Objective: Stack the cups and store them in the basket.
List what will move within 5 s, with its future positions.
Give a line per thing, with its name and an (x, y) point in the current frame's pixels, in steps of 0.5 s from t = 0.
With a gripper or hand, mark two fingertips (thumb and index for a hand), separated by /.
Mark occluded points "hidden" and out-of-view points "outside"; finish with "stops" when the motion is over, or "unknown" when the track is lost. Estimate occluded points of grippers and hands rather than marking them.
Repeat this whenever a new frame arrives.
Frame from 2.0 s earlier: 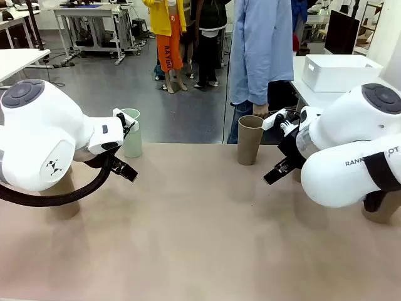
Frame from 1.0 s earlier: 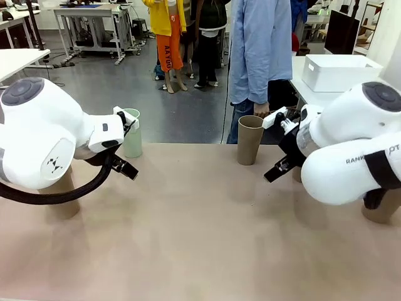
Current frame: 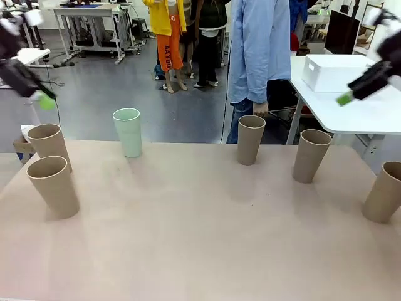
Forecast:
hand on the left: (267, 115)/(262, 117) (267, 115)/(262, 117) (266, 115)/(261, 117) (263, 114)/(258, 116) (247, 114)/(242, 116) (230, 116)/(225, 117) (197, 128)/(192, 127) (169, 130)/(164, 130) (171, 135)/(166, 134) (174, 139)/(168, 139) (170, 139)/(166, 139)
hand on the right: outside outside outside outside outside outside (261, 117)/(264, 117) (237, 134)/(241, 134) stops
robot's left gripper: (48, 110)/(52, 100) outside/(4, 121) outside/(6, 123) outside/(7, 119) stops
robot's right gripper: (352, 92)/(342, 105) (394, 116)/(392, 135) outside stops

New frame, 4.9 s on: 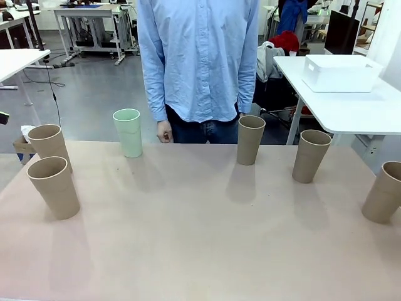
hand on the left: (171, 140)/(166, 141) (170, 134)/(165, 135) (174, 135)/(170, 136) stops
robot's left gripper: outside/(7, 120) outside/(7, 120) outside/(4, 112) outside outside outside outside outside outside/(9, 122) outside/(10, 123) (4, 154)/(18, 135)

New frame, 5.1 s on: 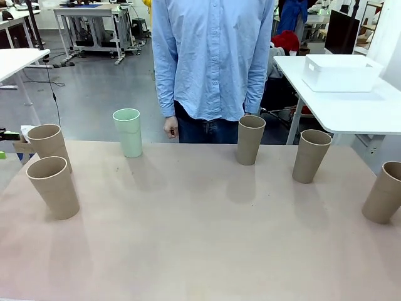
robot's left gripper: (6, 156)/(20, 138) (15, 163)/(29, 144) (27, 174)/(41, 156) (30, 175)/(43, 158) (29, 172)/(38, 155) (39, 165)/(45, 151) (41, 162)/(47, 149) (44, 163)/(51, 149) (47, 160)/(53, 146) (51, 160)/(58, 147) (52, 159)/(60, 146)
robot's right gripper: outside outside outside outside outside outside (400, 187)/outside (394, 191)/outside (389, 191)/(400, 209) (380, 193)/(393, 211) (373, 193)/(386, 208)

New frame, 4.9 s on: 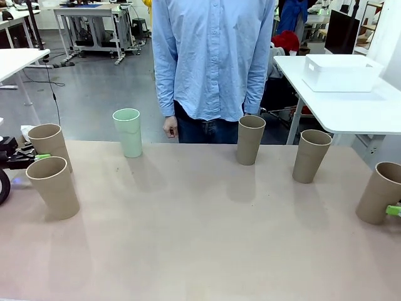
brown cup: (51, 150) (52, 150) (53, 151) (54, 152) (55, 152) (55, 152) (55, 153) (50, 145) (40, 124) (30, 103) (29, 111)
brown cup: (382, 193) (381, 192) (380, 191) (379, 191) (379, 191) (379, 192) (378, 192) (380, 186) (384, 171) (388, 155) (386, 138)
robot's left gripper: (52, 159)/(60, 147) (55, 159)/(63, 146) (57, 159)/(65, 146) (58, 160)/(67, 147) (60, 161)/(70, 148) (64, 161)/(71, 151) (62, 162)/(70, 150) (61, 162)/(69, 150) (49, 146)/(59, 133) (32, 111)/(44, 98) (31, 118)/(47, 102)
robot's right gripper: (375, 193)/(387, 209) (367, 192)/(380, 206) (363, 190)/(376, 204) (364, 187)/(377, 202) (364, 187)/(377, 201) (363, 187)/(374, 198) (363, 186)/(376, 200) (363, 186)/(376, 200) (371, 172)/(384, 187) (379, 148)/(392, 165) (373, 127)/(383, 142)

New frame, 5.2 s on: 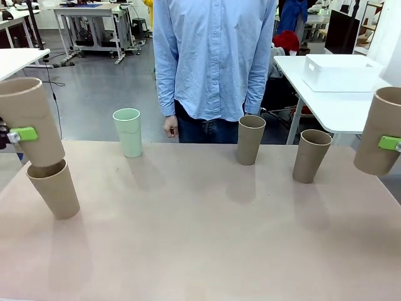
brown cup: (31, 122) (45, 133) (55, 140) (63, 144) (68, 146) stops
light green cup: (128, 132) (128, 132) (128, 132) (128, 132) (128, 132) (128, 132) (128, 132) (128, 132) (129, 132) (122, 114) (85, 43)
brown cup: (311, 156) (311, 156) (311, 156) (311, 156) (311, 156) (311, 156) (311, 156) (311, 156) (311, 156) (315, 131) (338, 40)
brown cup: (384, 130) (376, 136) (366, 141) (354, 146) (346, 151) (341, 154) stops
hand on the left: (176, 135)/(172, 136) (176, 135)/(172, 136) (176, 135)/(172, 136) (177, 134)/(172, 136) (177, 134)/(172, 135) (177, 134)/(172, 135) (176, 134)/(171, 135) (133, 109)/(119, 107) (144, 103)/(119, 108) (136, 102)/(112, 104) (105, 29)/(62, 19)
hand on the right: (243, 132)/(247, 133) (243, 132)/(247, 133) (243, 132)/(248, 133) (244, 132)/(248, 133) (244, 132)/(248, 133) (244, 132)/(248, 133) outside (293, 119)/(302, 125) (295, 120)/(325, 124) (306, 112)/(327, 120) (339, 9)/(371, 19)
robot's left gripper: (37, 133)/(52, 116) (61, 150)/(76, 132) (62, 152)/(77, 134) (75, 158)/(92, 137) (76, 161)/(93, 140) stops
robot's right gripper: (367, 125)/(379, 140) (347, 136)/(360, 150) (351, 133)/(364, 148) (335, 141)/(349, 155) (319, 147)/(333, 164) stops

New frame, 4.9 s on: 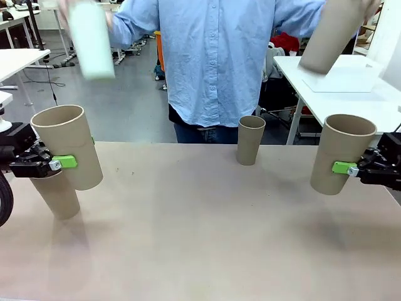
brown cup: (54, 187) (54, 187) (54, 187) (54, 187) (54, 187) (58, 185) (71, 115) (56, 12) (40, 56) (48, 90) (49, 98)
light green cup: (91, 40) (60, 58) (51, 88) (58, 125) stops
brown cup: (250, 140) (250, 140) (250, 140) (250, 140) (250, 140) (251, 140) (292, 86) (357, 29) (366, 67) (359, 109) (359, 111)
brown cup: (333, 33) (358, 69) (361, 103) (350, 134) stops
hand on the left: (110, 26)/(70, 15) (85, 40)/(28, 35) (78, 62)/(16, 58) (82, 88)/(23, 85) (90, 130)/(68, 144) (76, 157)/(53, 163) (96, 147)/(72, 154) outside (62, 14)/(3, 9) (78, 59)/(18, 51) (112, 75)/(90, 77)
hand on the right: (338, 0)/(367, 16) (341, 43)/(386, 29) (335, 74)/(391, 54) (321, 97)/(388, 88) (235, 115)/(246, 132) (244, 120)/(256, 132) (258, 92)/(266, 102) outside (338, 41)/(398, 21) (327, 87)/(383, 74) (308, 96)/(330, 95)

